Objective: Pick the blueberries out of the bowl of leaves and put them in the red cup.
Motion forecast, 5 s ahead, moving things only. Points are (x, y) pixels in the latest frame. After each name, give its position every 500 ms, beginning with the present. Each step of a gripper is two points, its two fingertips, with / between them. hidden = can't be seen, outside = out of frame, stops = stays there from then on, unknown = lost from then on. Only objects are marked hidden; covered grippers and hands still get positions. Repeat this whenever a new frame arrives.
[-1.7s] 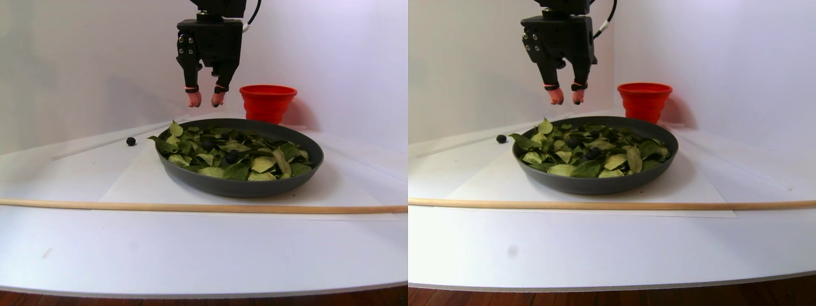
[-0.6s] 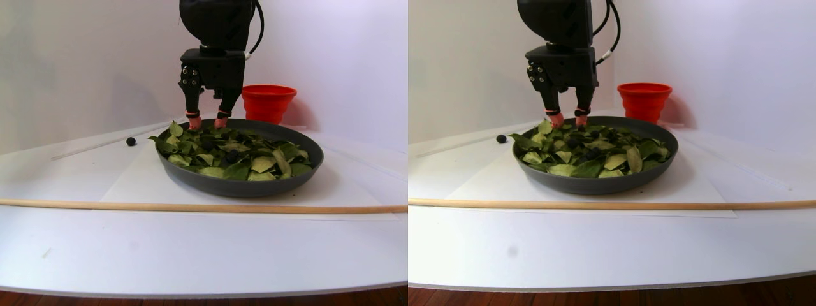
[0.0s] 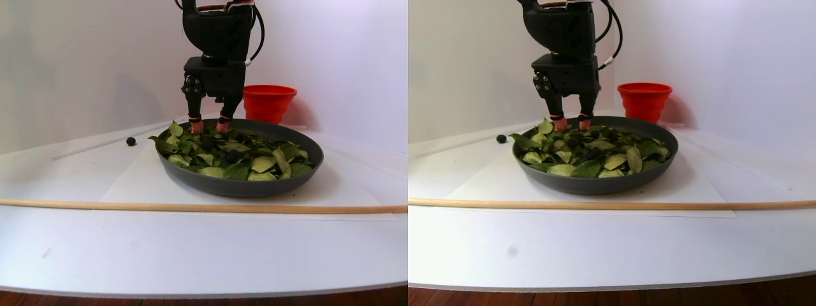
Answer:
blueberry: (208, 144) (208, 144) (208, 144) (208, 144) (208, 144) (208, 145) (209, 146) (209, 148) (212, 148) (216, 143) (221, 133)
gripper: (198, 134)/(222, 133) (198, 137)/(221, 135) (198, 140)/(221, 139) (195, 142)/(218, 143) (195, 143)/(219, 145) (198, 144)/(220, 147) (199, 146)/(220, 148) (200, 147)/(219, 149) (203, 147)/(222, 149) (207, 143)/(226, 144) (212, 135)/(231, 135)

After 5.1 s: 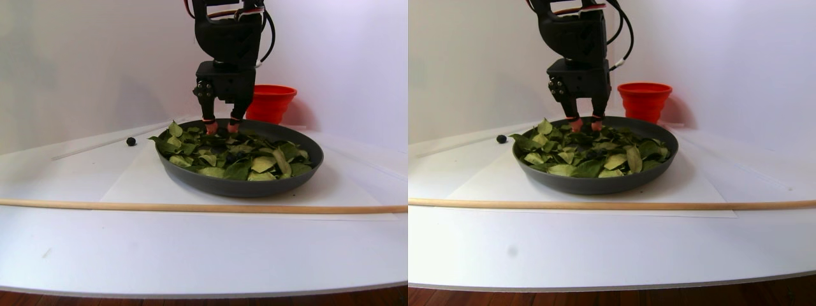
blueberry: (222, 131) (232, 124) (242, 110) (249, 97) (254, 89) (259, 86) (263, 82) (267, 79) hidden hidden hidden
gripper: (213, 133)/(232, 133) (222, 125)/(242, 124) (232, 111)/(251, 109) (241, 99)/(258, 96) (247, 92)/(263, 88) (251, 88)/(268, 84) (255, 85)/(272, 81) (259, 82)/(275, 78) stops

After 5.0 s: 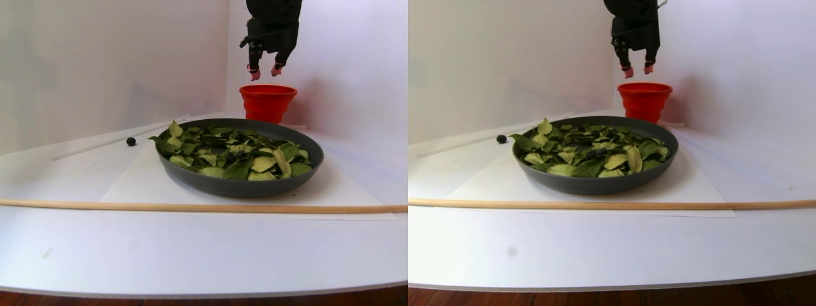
gripper: (255, 79)/(275, 75) (249, 79)/(269, 75) (238, 88)/(259, 85) (229, 93)/(251, 92) (223, 100)/(244, 100) (216, 106)/(238, 106) (215, 116)/(237, 116) (213, 126)/(236, 126) (213, 129)/(236, 131) stops

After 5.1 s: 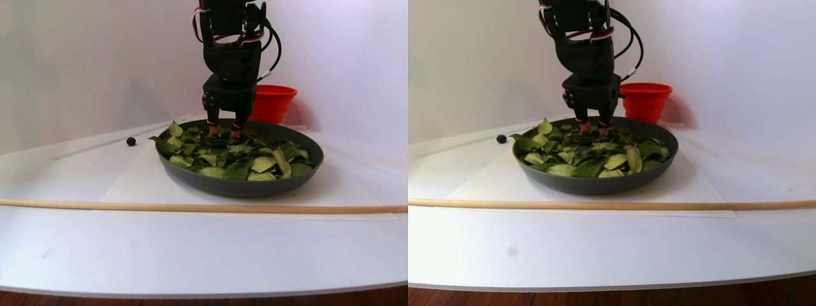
blueberry: (226, 138) (226, 138) (226, 138) (227, 139) (228, 139) (230, 137) (233, 131) (237, 117) (243, 106) (250, 101) (256, 91)
gripper: (214, 135)/(236, 136) (215, 136)/(237, 138) (216, 136)/(237, 139) (218, 136)/(236, 139) (219, 136)/(237, 139) (221, 135)/(239, 137) (224, 130)/(242, 131) (230, 117)/(246, 116) (235, 106)/(252, 105) (242, 102)/(259, 99) (248, 93)/(265, 90)

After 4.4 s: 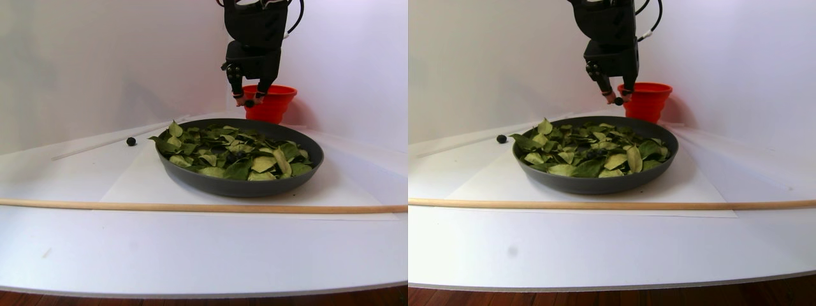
blueberry: (249, 103) (255, 94) (261, 85) (267, 75) (268, 78) (269, 80) hidden hidden hidden hidden hidden
gripper: (241, 105)/(258, 102) (246, 95)/(263, 92) (252, 86)/(269, 82) (258, 76)/(274, 73) (259, 79)/(276, 75) (260, 81)/(278, 78) (259, 83)/(278, 79) (259, 79)/(278, 75) (257, 75)/(277, 72) (251, 79)/(272, 76) (246, 83)/(267, 80)

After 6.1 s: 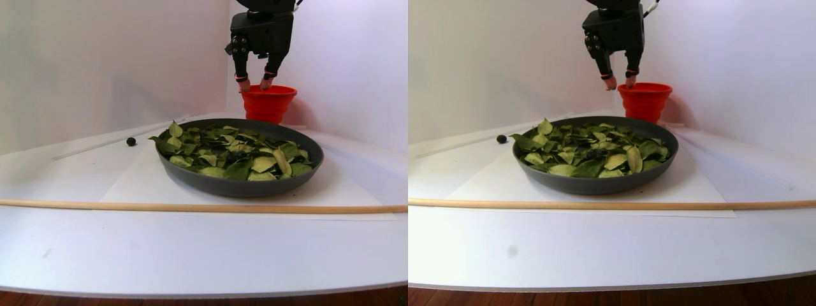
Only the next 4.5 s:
gripper: (245, 91)/(265, 88) (244, 106)/(266, 105) (243, 122)/(267, 122) (243, 130)/(267, 130) (243, 133)/(265, 133) (241, 134)/(262, 134) (241, 138)/(263, 138) stops

